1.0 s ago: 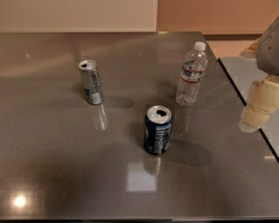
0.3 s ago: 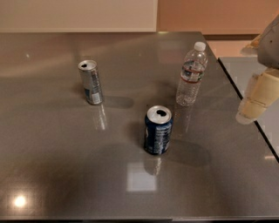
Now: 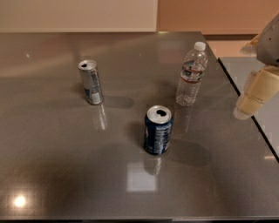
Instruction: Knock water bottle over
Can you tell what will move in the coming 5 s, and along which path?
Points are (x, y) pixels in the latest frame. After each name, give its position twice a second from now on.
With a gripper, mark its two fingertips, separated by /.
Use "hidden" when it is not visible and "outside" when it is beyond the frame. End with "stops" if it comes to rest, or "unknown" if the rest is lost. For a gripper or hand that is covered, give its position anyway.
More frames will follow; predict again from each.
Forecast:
clear plastic water bottle: (191, 75) (191, 75) (191, 75) (191, 75) (191, 75) (193, 74) (200, 71) (207, 71) (216, 76) (218, 85) (217, 90)
robot gripper: (240, 115)/(243, 50) (223, 101)/(232, 46) (208, 91)/(219, 43) (197, 85)/(207, 44) (191, 79)/(200, 52) (190, 73)/(198, 59) (195, 70)/(202, 58) (202, 70)/(206, 58) (211, 78)/(212, 64) (212, 87)/(211, 73) (210, 93)/(209, 78)

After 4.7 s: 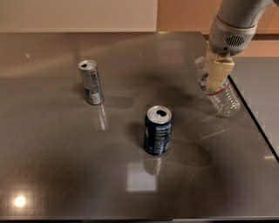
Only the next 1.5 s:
clear plastic water bottle: (218, 88) (217, 91) (215, 93) (217, 105)
robot gripper: (211, 90)/(211, 75) (209, 94)/(208, 79) (206, 97)/(205, 81) (211, 111)/(201, 74)

